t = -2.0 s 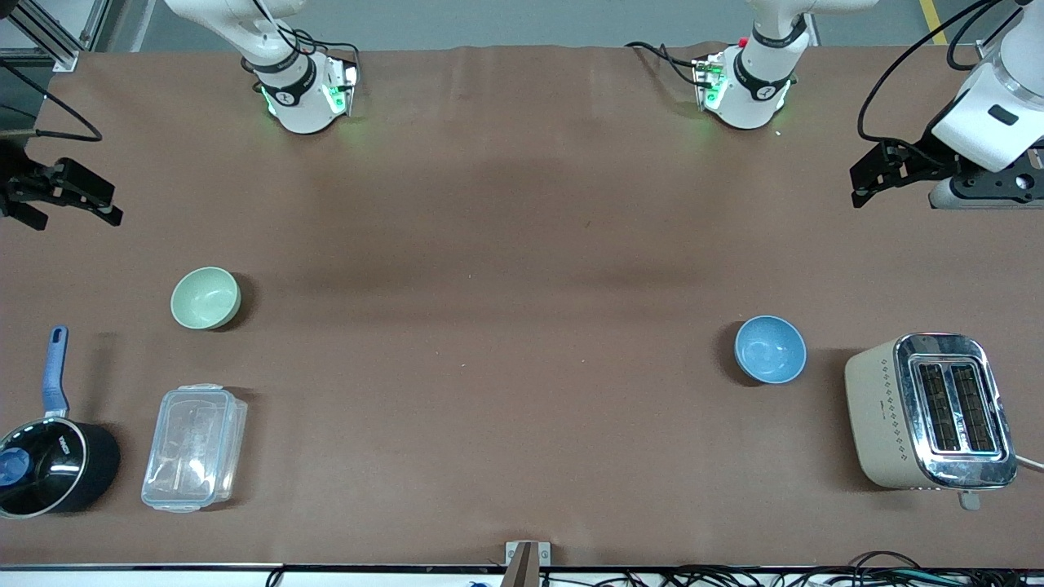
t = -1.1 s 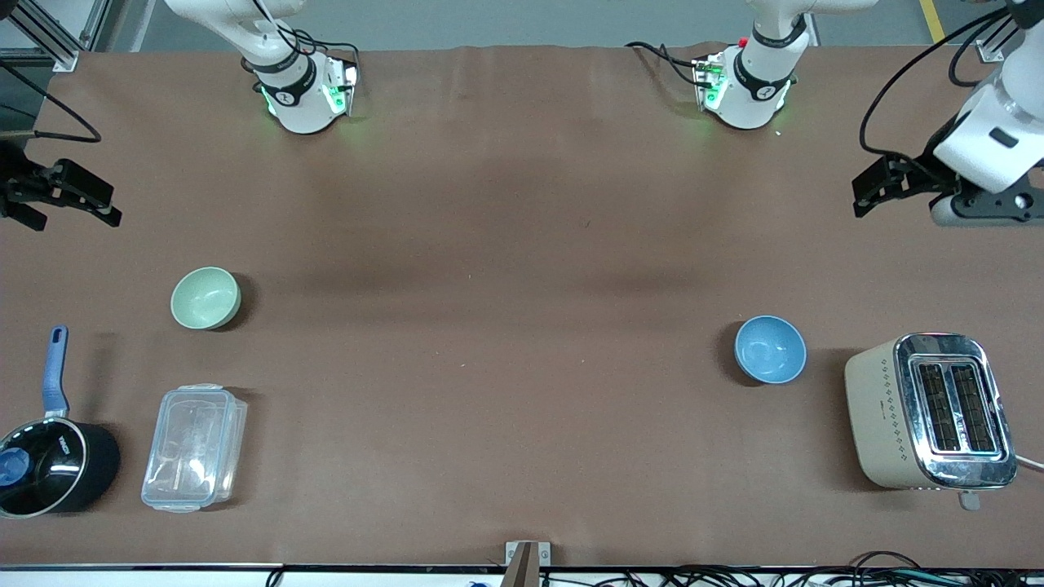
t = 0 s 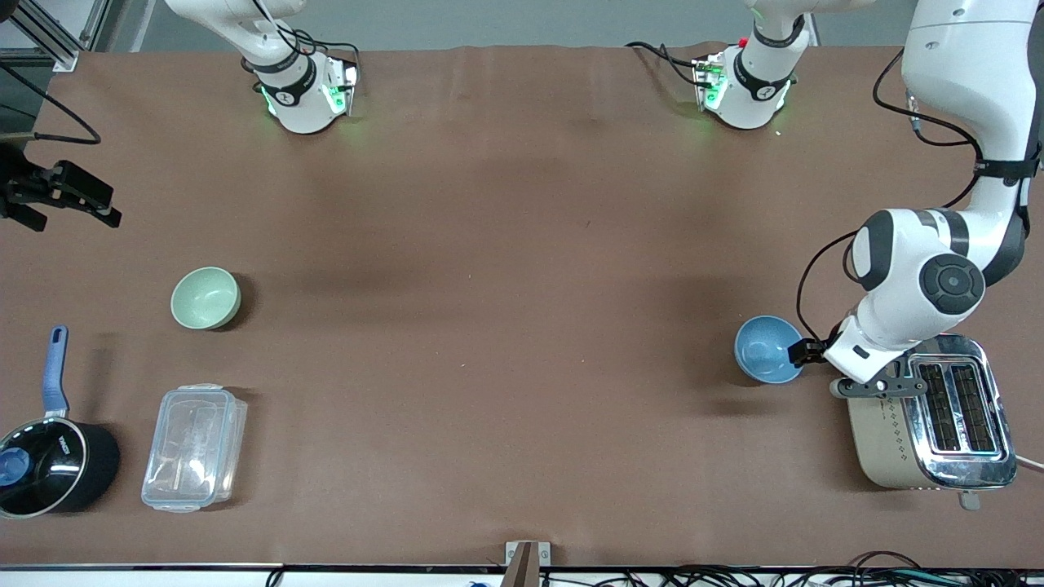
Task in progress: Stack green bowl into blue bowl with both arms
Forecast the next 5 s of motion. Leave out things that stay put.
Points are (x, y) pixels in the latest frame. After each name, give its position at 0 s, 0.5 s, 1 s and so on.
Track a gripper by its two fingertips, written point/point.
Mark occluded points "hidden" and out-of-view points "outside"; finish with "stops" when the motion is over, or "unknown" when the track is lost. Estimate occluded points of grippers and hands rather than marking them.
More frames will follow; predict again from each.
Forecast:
blue bowl: (770, 349) (770, 349) (770, 349) (752, 361) (669, 349) (582, 334) (514, 315) (497, 300) stops
green bowl: (206, 298) (206, 298) (206, 298) (206, 298) (206, 298) (206, 298) (206, 298) (211, 298) (217, 298) (217, 298) (261, 308)
robot's left gripper: (798, 364)/(847, 363) (783, 353)/(825, 352) (783, 352)/(808, 352) (784, 361)/(787, 361) (716, 363)/(718, 362) (606, 336)/(608, 335) (541, 305)/(543, 305) (523, 291)/(526, 290) (517, 306)/(544, 298) (603, 350)/(653, 332) (748, 345)/(810, 332)
robot's right gripper: (47, 225)/(116, 221) (44, 225)/(114, 222) (46, 225)/(115, 222) (49, 229)/(116, 227) (52, 230)/(114, 232) (112, 282)/(160, 283) (159, 294)/(192, 291) (182, 296)/(202, 295) (193, 300)/(194, 300) (193, 301)/(194, 301) (229, 306)/(230, 305)

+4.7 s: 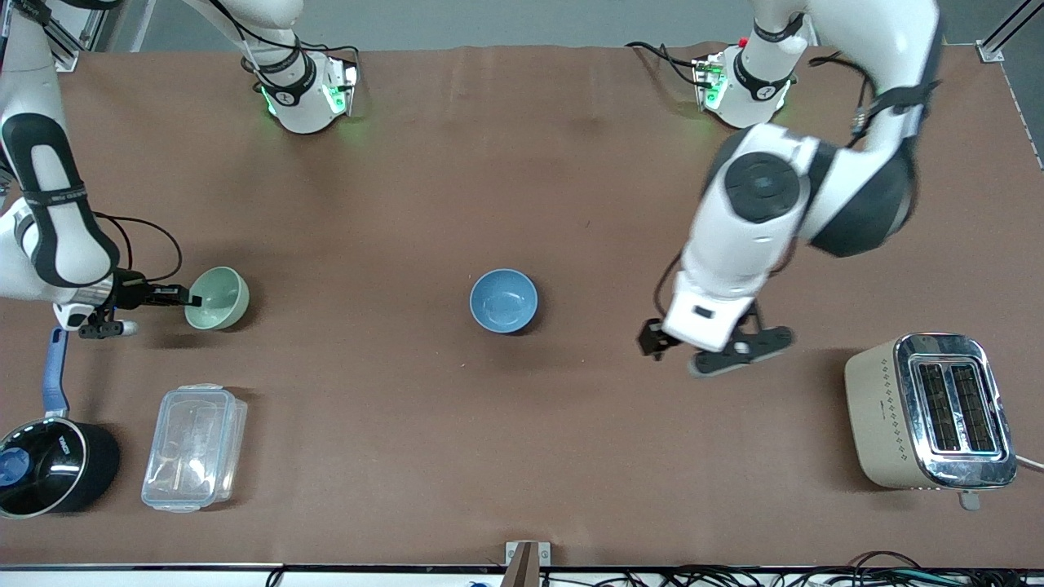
green bowl: (217, 298) (285, 313) (378, 299) (452, 286) (475, 291) (499, 297) stops
robot's left gripper: (657, 355)/(711, 338) (778, 325)/(844, 315) (845, 281)/(919, 281) (875, 234)/(948, 237) (880, 214)/(953, 216) (877, 214)/(949, 217) stops
robot's right gripper: (197, 302)/(198, 301) (258, 311)/(260, 311) (362, 289)/(363, 290) (434, 267)/(435, 268) (468, 270)/(470, 271) (474, 282)/(476, 283) (477, 287)/(478, 288) (478, 278)/(481, 281) (421, 271)/(451, 290) (272, 293)/(315, 312) (104, 297)/(155, 301)

